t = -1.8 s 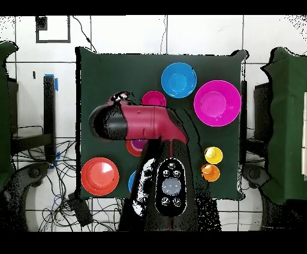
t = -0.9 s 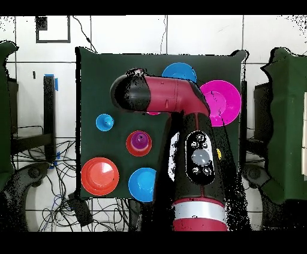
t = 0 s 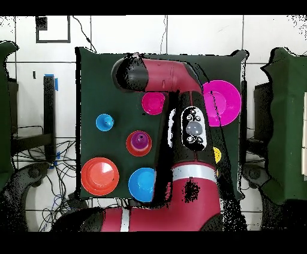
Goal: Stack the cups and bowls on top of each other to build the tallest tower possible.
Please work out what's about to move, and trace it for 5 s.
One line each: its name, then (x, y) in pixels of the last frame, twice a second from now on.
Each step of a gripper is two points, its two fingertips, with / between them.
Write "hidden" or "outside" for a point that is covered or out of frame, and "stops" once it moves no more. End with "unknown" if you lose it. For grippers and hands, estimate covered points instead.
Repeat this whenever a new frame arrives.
gripper: (139, 61)/(145, 70) (145, 47)/(151, 55) (146, 50)/(152, 59) (141, 66)/(147, 74) (140, 66)/(146, 74) (145, 68)/(151, 76) (148, 79)/(154, 86) (150, 85)/(154, 90) (153, 87)/(153, 87) (149, 87)/(149, 87) (143, 85)/(143, 85)

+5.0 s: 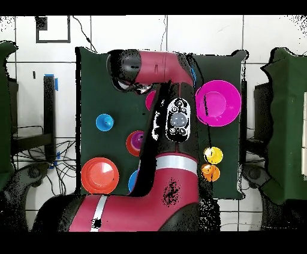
small pink bowl: (157, 102) (157, 102) (157, 102) (157, 102) (157, 102) (157, 103) (159, 104) (161, 105) (154, 109) (143, 111) (127, 108)
gripper: (143, 85)/(143, 85) (140, 75)/(147, 84) (142, 73)/(148, 81) (144, 75)/(150, 83) (148, 80)/(154, 87) (151, 89)/(156, 96) (155, 95)/(155, 95) (158, 94)/(158, 94) (155, 98)/(155, 98) (136, 101)/(136, 101) (123, 99)/(123, 99)

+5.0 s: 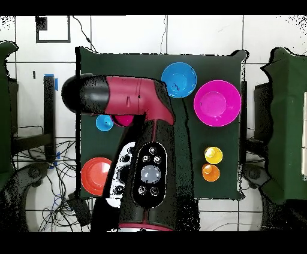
small pink bowl: (127, 108) hidden hidden hidden (137, 145) (139, 144) stops
gripper: (123, 99)/(123, 99) (122, 109)/(122, 109) (131, 129)/(131, 129) (133, 136)/(133, 136) (136, 135)/(136, 135) (137, 134)/(137, 134) (140, 132)/(140, 132) (139, 131)/(139, 131) (141, 128)/(141, 128) (140, 129)/(140, 129) (138, 130)/(138, 130)

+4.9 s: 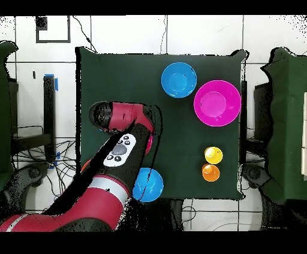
gripper: (138, 130)/(138, 130) (136, 133)/(136, 133) (134, 135)/(135, 136) (135, 135)/(138, 143) (137, 136)/(141, 144) (138, 133)/(141, 141) (136, 128)/(139, 136) (134, 126)/(137, 135) (131, 126)/(134, 134) (132, 126)/(136, 134) (133, 124)/(137, 132)

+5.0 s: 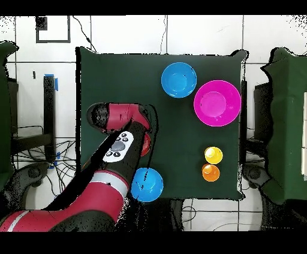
small pink bowl: hidden hidden (138, 145) hidden hidden hidden hidden hidden (145, 150) stops
gripper: (133, 124)/(137, 132) (132, 124)/(136, 132) (132, 133)/(135, 141) (138, 143)/(141, 152) (133, 137)/(137, 147) (125, 107)/(129, 116) (110, 101)/(114, 110) (101, 103)/(106, 112) (101, 105)/(106, 113) (104, 111)/(109, 120) (107, 118)/(112, 126)

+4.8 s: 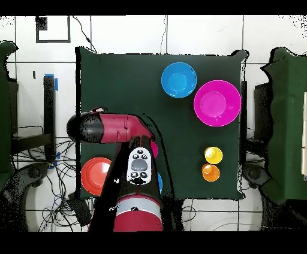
gripper: (106, 115)/(111, 124) (114, 128)/(119, 138) (131, 131)/(137, 141) (154, 122)/(159, 133) (152, 127)/(157, 136) (146, 136)/(151, 146) (149, 134)/(154, 143) (145, 129)/(150, 138) (138, 129)/(144, 137) (135, 135)/(140, 143) (133, 139)/(138, 147)

